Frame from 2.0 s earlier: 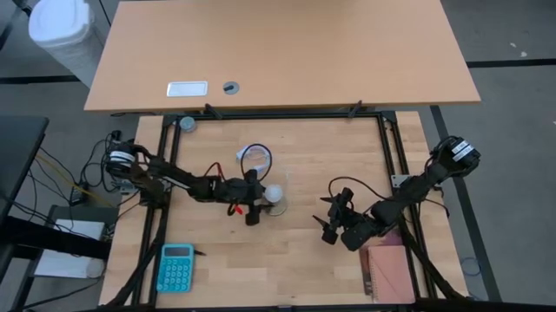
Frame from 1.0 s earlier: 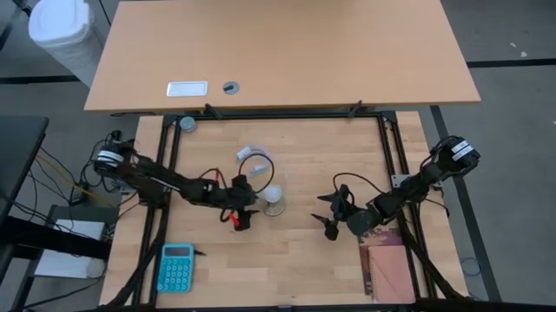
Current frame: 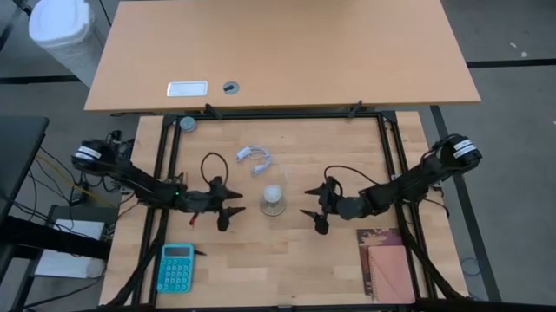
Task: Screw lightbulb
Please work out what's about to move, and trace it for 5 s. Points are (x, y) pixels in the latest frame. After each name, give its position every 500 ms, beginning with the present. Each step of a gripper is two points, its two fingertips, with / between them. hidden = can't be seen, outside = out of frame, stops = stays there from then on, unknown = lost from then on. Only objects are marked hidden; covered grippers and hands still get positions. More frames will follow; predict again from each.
white light bulb: (273, 194) (275, 193) (279, 192) (279, 193) (281, 193) (282, 194) (283, 194) (283, 194) (283, 196) (284, 199) (284, 203)
round lamp socket base: (273, 204) (275, 203) (278, 202) (279, 203) (281, 203) (282, 203) (282, 204) (282, 204) (283, 205) (284, 207) (285, 210)
robot's left gripper: (243, 196)/(245, 207) (255, 202)/(258, 213) (266, 201)/(269, 212) (275, 197)/(277, 209) (280, 193)/(281, 204) (287, 193)/(289, 205) (287, 193)/(289, 205) stops
robot's right gripper: (300, 211)/(305, 194) (305, 207)/(309, 190) (301, 210)/(305, 194) (296, 209)/(297, 192) (295, 202)/(294, 185) (294, 203)/(295, 186) (295, 205)/(296, 188) (294, 203)/(296, 186) (295, 208)/(297, 192) stops

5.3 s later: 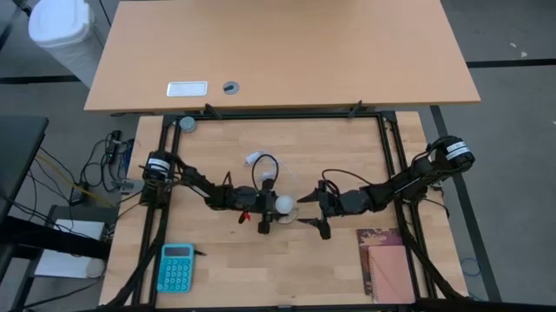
white light bulb: (284, 205) (290, 201) (295, 198) (295, 198) (295, 199) (295, 199) (294, 194) (292, 186) stops
round lamp socket base: (286, 211) (290, 210) (294, 208) (294, 208) (295, 209) (295, 209) (293, 204) (292, 197) stops
robot's left gripper: (290, 203)/(289, 213) (292, 198)/(293, 207) (298, 199)/(299, 209) (298, 201)/(298, 210) (298, 202)/(298, 211) (298, 202)/(298, 212) (297, 197)/(298, 206) (293, 186)/(296, 195) stops
robot's right gripper: (298, 220)/(297, 202) (297, 216)/(299, 198) (300, 217)/(303, 200) (303, 215)/(308, 199) (300, 221)/(305, 203) (299, 218)/(306, 202) (298, 216)/(308, 202) (292, 203)/(305, 193) stops

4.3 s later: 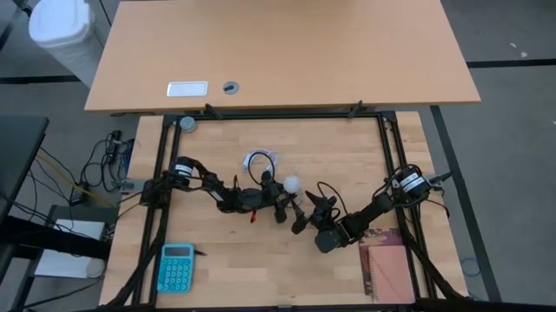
robot's right gripper: (292, 200)/(305, 191) (291, 201)/(305, 192) (290, 197)/(304, 187) (285, 192)/(298, 182) (287, 195)/(300, 185) (287, 195)/(300, 185) (286, 195)/(298, 185) (283, 195)/(295, 184) (282, 191)/(294, 179) (283, 189)/(293, 180) (285, 187)/(291, 181)

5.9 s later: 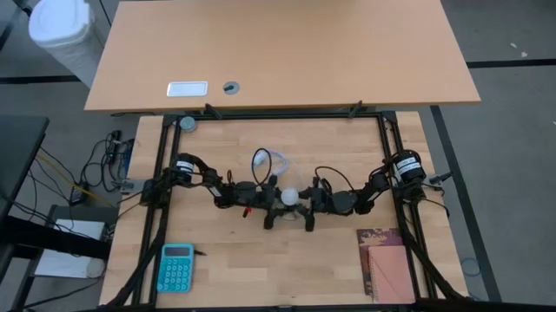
white light bulb: (289, 197) (287, 205) (288, 202) (289, 202) (290, 201) (290, 195) (289, 188) (287, 181) (284, 178) stops
round lamp socket base: (289, 208) (288, 216) (289, 213) (289, 213) (290, 212) (290, 206) (289, 200) (287, 193) (284, 190) stops
coiled white power cord: (271, 164) (275, 167) (275, 167) (275, 167) (275, 167) (273, 165) (270, 163) (266, 161) (262, 160) stops
robot's left gripper: (295, 202)/(295, 212) (294, 212)/(291, 221) (295, 209)/(293, 218) (295, 208)/(293, 218) (295, 206)/(293, 216) (295, 199)/(295, 209) (294, 193)/(295, 202) (291, 185)/(294, 193) (288, 181)/(292, 189) stops
robot's right gripper: (287, 203)/(289, 195) (286, 211)/(284, 202) (285, 208)/(285, 195) (285, 209)/(287, 192) (293, 206)/(296, 189) (305, 201)/(311, 185) (302, 204)/(311, 189) (295, 196)/(309, 185) (293, 194)/(306, 183) (290, 191)/(302, 180) (284, 186)/(295, 174)

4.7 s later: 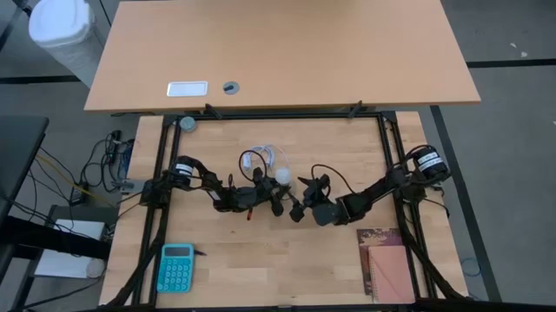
white light bulb: (283, 176) (283, 176) (283, 177) (283, 177) (284, 180) (284, 184) (280, 201) (281, 204) (280, 202) (282, 201) (284, 199)
round lamp socket base: (283, 188) (283, 188) (283, 189) (283, 189) (284, 192) (284, 196) (284, 212) (284, 217) (284, 216) (284, 214) (285, 211)
coiled white power cord: (260, 159) (260, 159) (260, 159) (260, 159) (260, 160) (261, 160) (272, 168) stops
robot's left gripper: (286, 179)/(290, 187) (286, 180)/(291, 188) (286, 180)/(291, 188) (286, 181)/(291, 188) (287, 182)/(291, 190) (288, 187)/(290, 196) (290, 206)/(288, 215) (290, 212)/(286, 221) (290, 210)/(287, 219) stops
robot's right gripper: (286, 190)/(298, 178) (281, 186)/(292, 173) (279, 185)/(287, 174) (280, 183)/(286, 174) (281, 183)/(285, 176) (282, 189)/(285, 181) (281, 206)/(280, 197) (283, 210)/(280, 201) (281, 208)/(280, 195) (281, 209)/(281, 192) (285, 205)/(285, 189)

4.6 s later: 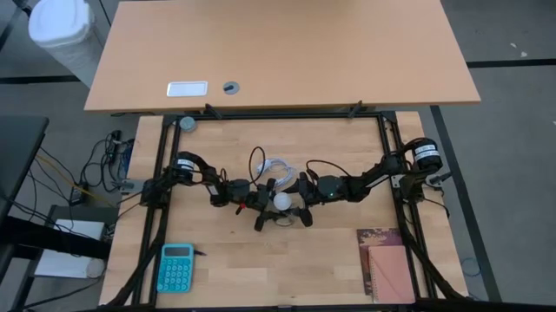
white light bulb: (282, 201) (285, 198) (286, 193) (286, 191) (284, 181) stops
round lamp socket base: (284, 213) (285, 211) (286, 205) (286, 203) (284, 195) stops
coiled white power cord: (275, 172) (275, 171) (275, 168) (275, 167) (268, 164) (264, 161) stops
robot's left gripper: (290, 208)/(288, 217) (291, 206)/(289, 215) (291, 197)/(290, 206) (290, 194)/(291, 203) (288, 185)/(290, 194) stops
robot's right gripper: (281, 209)/(282, 192) (288, 204)/(289, 187) (300, 198)/(304, 184) (300, 203)/(305, 188) (292, 202)/(300, 187) (283, 196)/(296, 184) (279, 187)/(292, 177) (276, 186)/(289, 175) (279, 187)/(291, 175) (287, 185)/(299, 175) (281, 187)/(291, 175)

